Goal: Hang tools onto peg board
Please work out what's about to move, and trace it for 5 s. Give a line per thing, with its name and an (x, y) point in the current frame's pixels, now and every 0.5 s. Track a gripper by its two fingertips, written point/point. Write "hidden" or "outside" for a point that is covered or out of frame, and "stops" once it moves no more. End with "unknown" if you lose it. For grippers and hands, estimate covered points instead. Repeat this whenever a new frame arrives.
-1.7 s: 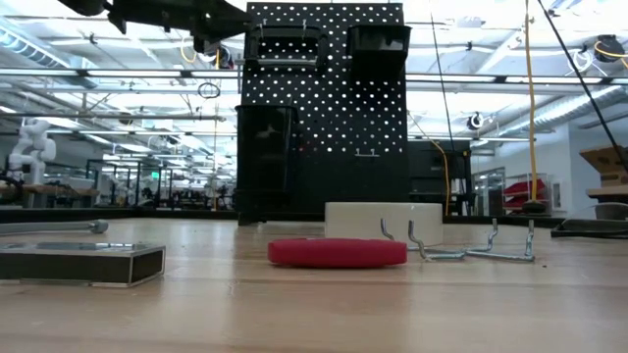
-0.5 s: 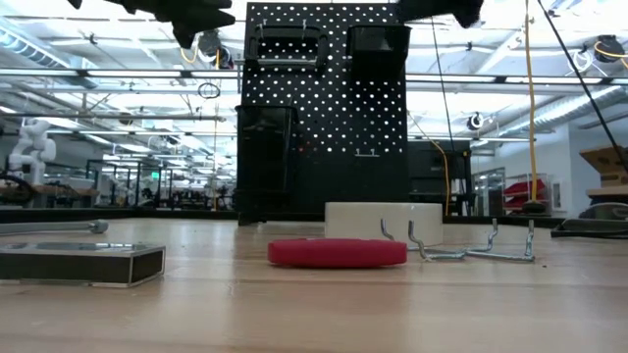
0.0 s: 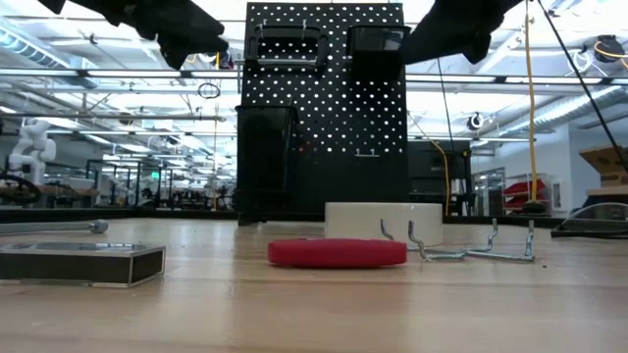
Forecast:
small gray hacksaw with black handle: (34, 228) (34, 228) (34, 228) (34, 228) (34, 228) (34, 228) (34, 228) (34, 228) (34, 228) (26, 230) (49, 212)
robot's left gripper: (228, 50)/(223, 34) (235, 76)/(230, 63) (238, 98)/(239, 87) (246, 79)/(242, 70) (198, 65)/(176, 44) (139, 161)/(134, 149) (65, 196)/(67, 196) (19, 211)/(27, 213) (7, 232)/(14, 236) (20, 236)/(21, 237) (81, 215)/(82, 215)
robot's right gripper: (402, 54)/(404, 61) (409, 70)/(411, 78) (402, 113)/(408, 120) (391, 123)/(398, 132) (412, 79)/(409, 106) (410, 80)/(404, 102) (378, 92)/(377, 105) (387, 92)/(382, 108) (391, 90)/(385, 107) (386, 87)/(380, 103) (383, 90)/(378, 105)

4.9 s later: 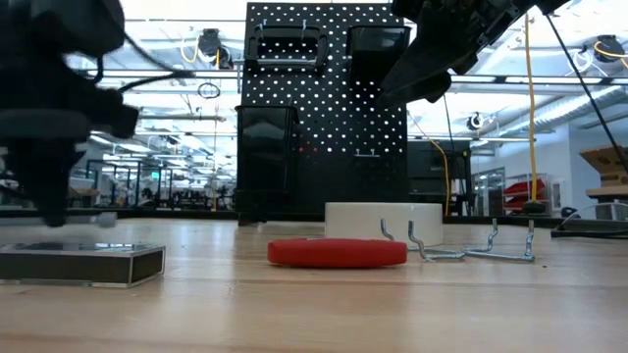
small gray hacksaw with black handle: (41, 222) (79, 171) (117, 122) (154, 77) (180, 56) (198, 51) (211, 43) (199, 24) (199, 25) (151, 2) hidden
robot's left gripper: (61, 223)/(61, 224) (154, 162)/(154, 161) (236, 57)/(236, 55) (241, 17)/(241, 16) outside outside outside (284, 1)/(283, 0) outside outside outside
robot's right gripper: (383, 89)/(379, 105) (374, 79)/(372, 98) (329, 16)/(336, 54) outside outside outside outside outside outside outside outside

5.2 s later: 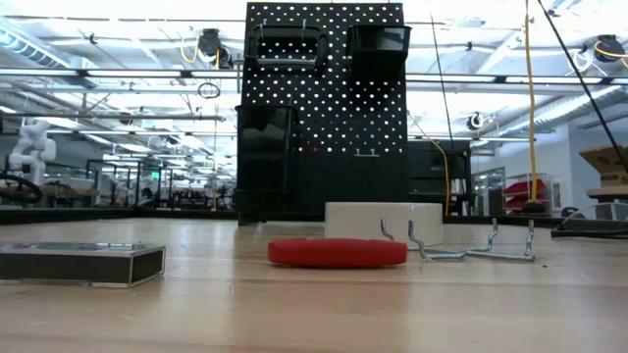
small gray hacksaw with black handle: hidden hidden hidden hidden hidden hidden hidden hidden (270, 15) (272, 26) (275, 33)
robot's left gripper: outside outside outside outside outside outside outside (223, 8)/(221, 4) (228, 17)/(226, 12) (236, 31)/(234, 27) (237, 31)/(236, 27)

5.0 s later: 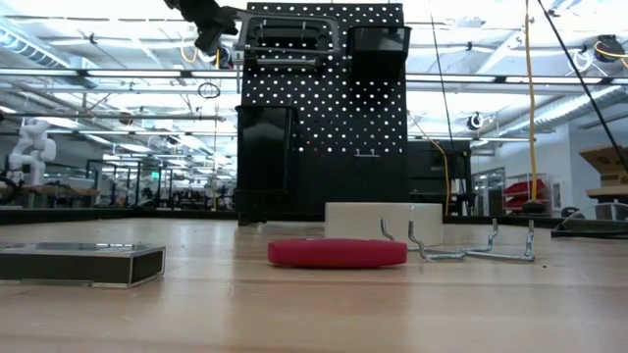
small gray hacksaw with black handle: (275, 33) (278, 39) (277, 45) (245, 77) (233, 93) (234, 93) (234, 93) (234, 92) (234, 91) (231, 70) (231, 51)
robot's left gripper: (237, 31)/(236, 27) (244, 38)/(242, 34) (242, 46)/(240, 38) (242, 47)/(240, 37) (239, 50)/(236, 39) (208, 89)/(206, 78) (208, 119)/(205, 111) (205, 115)/(205, 113) (204, 112)/(204, 111) (196, 92)/(196, 91) (202, 69)/(202, 68)

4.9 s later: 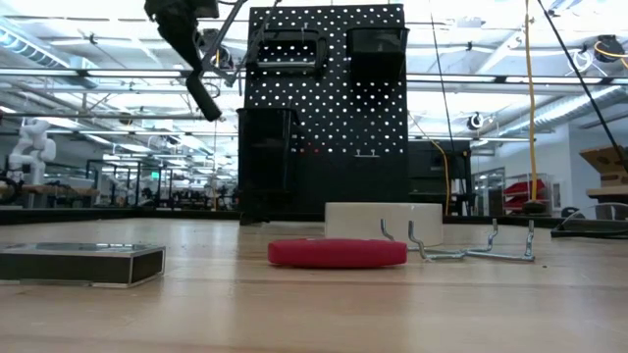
small gray hacksaw with black handle: (231, 53) (235, 35) (238, 17) (239, 16) (241, 20) (245, 22) (261, 33) (227, 5) (225, 3) (223, 1) hidden
robot's left gripper: (202, 72)/(201, 71) (210, 51)/(209, 51) (215, 26)/(214, 25) (218, 22)/(217, 21) (222, 25)/(221, 24) (224, 23)/(223, 22) (227, 20)/(217, 10) outside outside outside outside

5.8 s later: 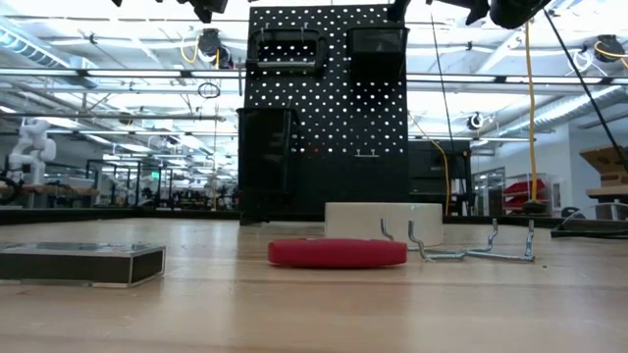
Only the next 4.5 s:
small gray hacksaw with black handle: hidden hidden (245, 2) (259, 10) (272, 17) (280, 31) (283, 37) (284, 33) stops
robot's left gripper: outside outside outside (229, 16)/(225, 10) (232, 28)/(230, 22) (239, 35)/(237, 30) (240, 45)/(238, 40) (238, 36)/(236, 31) (239, 35)/(237, 31) (232, 32)/(231, 27)

